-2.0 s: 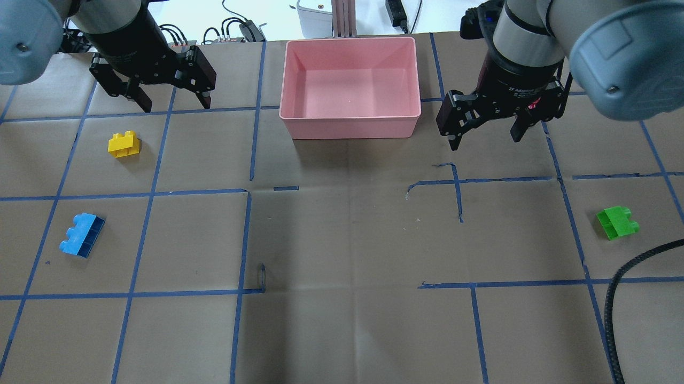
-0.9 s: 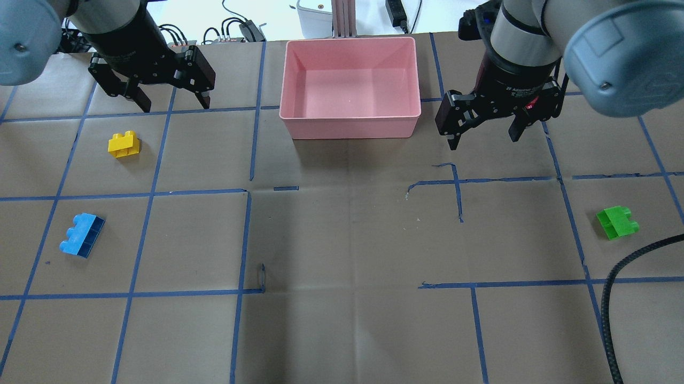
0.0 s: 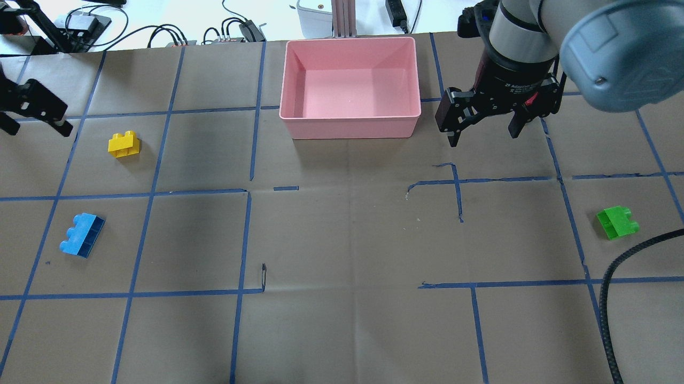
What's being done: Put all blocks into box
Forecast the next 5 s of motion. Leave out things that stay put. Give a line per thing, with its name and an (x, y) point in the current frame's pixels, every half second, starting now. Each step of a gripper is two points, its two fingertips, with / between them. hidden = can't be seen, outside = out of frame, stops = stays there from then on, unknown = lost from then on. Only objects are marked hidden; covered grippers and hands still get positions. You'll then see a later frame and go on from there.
blue block: (82, 235) (82, 235) (82, 235) (82, 235) (82, 235) (82, 235) (83, 235) (82, 235) (74, 228) (49, 203) (54, 134)
green block: (618, 222) (618, 222) (618, 222) (618, 222) (618, 222) (618, 222) (618, 222) (618, 222) (621, 220) (629, 213) (659, 190)
robot's left gripper: (22, 134)/(71, 135) outside outside/(4, 199) (17, 191)/(50, 201) (53, 212)/(84, 221) (67, 221)/(96, 230) (73, 226)/(100, 234) (76, 227)/(100, 235) (76, 226)/(95, 232) (43, 196)/(65, 203) (40, 130)/(65, 133)
robot's right gripper: (453, 144)/(508, 136) (480, 142)/(533, 134) (541, 161)/(589, 151) (612, 185)/(659, 173) (624, 198)/(668, 188) (617, 214)/(658, 206) (605, 225)/(644, 218) (600, 230)/(638, 224) (605, 231)/(631, 226) (614, 223)/(640, 218) (642, 203)/(670, 198)

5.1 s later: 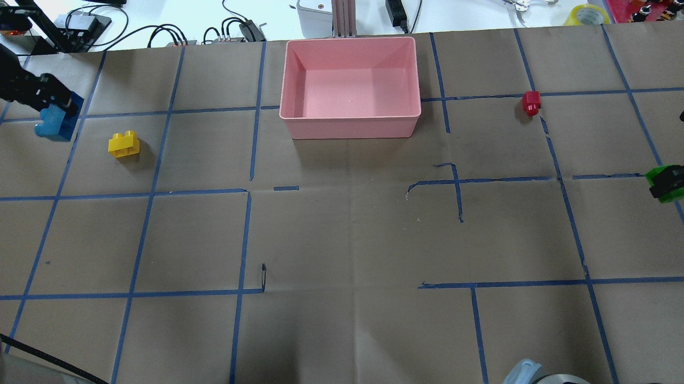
blue block: (59, 116) (143, 58) (223, 65) (303, 73) (322, 97) stops
green block: (667, 183) (680, 140) (624, 117) (565, 95) (500, 89) (454, 75) (396, 59) (361, 57) (367, 83) (370, 97) (370, 97)
robot's left gripper: (51, 113)/(77, 114) (133, 54)/(161, 49) (247, 48)/(274, 42) (296, 72)/(320, 66) (303, 71)/(331, 64) (260, 45)/(297, 33) (161, 43)/(201, 35) (80, 66)/(116, 72) (68, 83)/(86, 105) (71, 103)/(72, 131) (97, 102)/(100, 129)
robot's right gripper: (652, 195)/(682, 190) (675, 154)/outside (629, 110)/(668, 103) (541, 102)/(578, 100) (476, 97)/(510, 99) (435, 82)/(468, 86) (378, 61)/(407, 67) (343, 56)/(369, 62) (337, 50)/(369, 56) (341, 46)/(379, 50) (403, 52)/(444, 46)

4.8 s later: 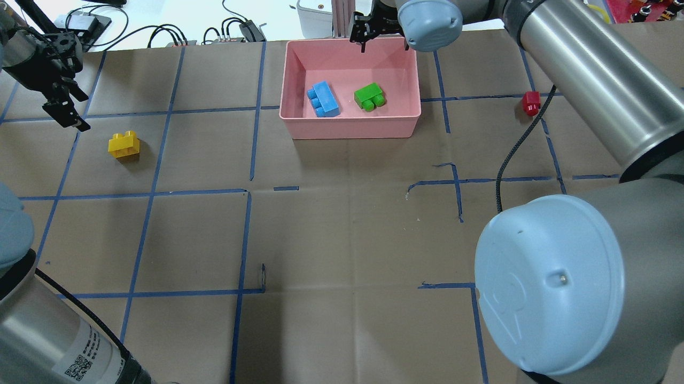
yellow block: (124, 144) (124, 144) (124, 144) (122, 144) (121, 143) (120, 139) (119, 133) (116, 128) (101, 100) (86, 72) (114, 46)
red block: (531, 103) (531, 103) (531, 103) (531, 103) (531, 103) (531, 103) (532, 104) (534, 103) (540, 93) (545, 83) (492, 76)
robot's left gripper: (85, 102)/(87, 129) (109, 109)/(112, 136) (123, 127)/(127, 154) (123, 137)/(127, 164) (123, 137)/(126, 164) (125, 135)/(128, 162) (121, 129)/(124, 157) (121, 132)/(124, 152) (114, 126)/(116, 137) (88, 80)/(91, 91) (113, 45)/(119, 56)
robot's right gripper: (367, 50)/(406, 49) (454, 56)/(495, 48) (503, 79)/(542, 72) (507, 97)/(545, 91) (512, 100)/(548, 97) (514, 104)/(549, 101) (517, 106)/(549, 103) (522, 104)/(543, 102) (522, 99)/(535, 98) (531, 89)/(546, 90) (482, 74)/(498, 77)

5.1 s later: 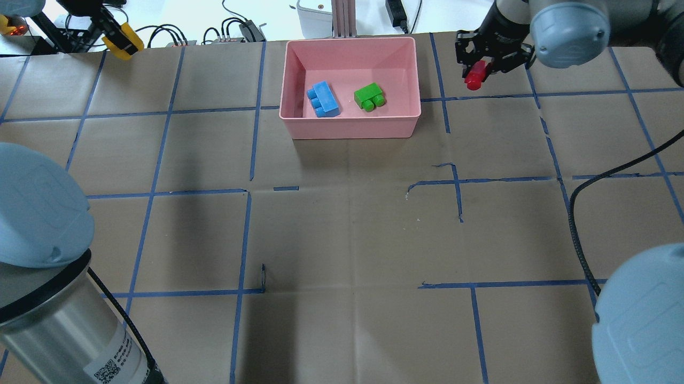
yellow block: (123, 41) (188, 42) (240, 45) (274, 55) (305, 70) (316, 93) (303, 103) stops
red block: (477, 75) (411, 64) (388, 58) (392, 84) (395, 113) stops
robot's left gripper: (129, 43)/(136, 52) (193, 41)/(204, 46) (240, 49)/(255, 47) (270, 57)/(284, 53) (304, 74)/(318, 70) (310, 79)/(328, 74) (287, 60)/(325, 50) (218, 58)/(263, 54) (172, 95)/(222, 96) (157, 116)/(209, 115) (156, 120)/(209, 118)
robot's right gripper: (465, 74)/(480, 78) (401, 63)/(415, 69) (378, 57)/(392, 64) (369, 60)/(400, 73) (378, 61)/(413, 72) (429, 69)/(468, 73) (468, 87)/(515, 87) (477, 107)/(537, 104) (464, 133)/(530, 127) (460, 146)/(524, 141) (459, 143)/(523, 138)

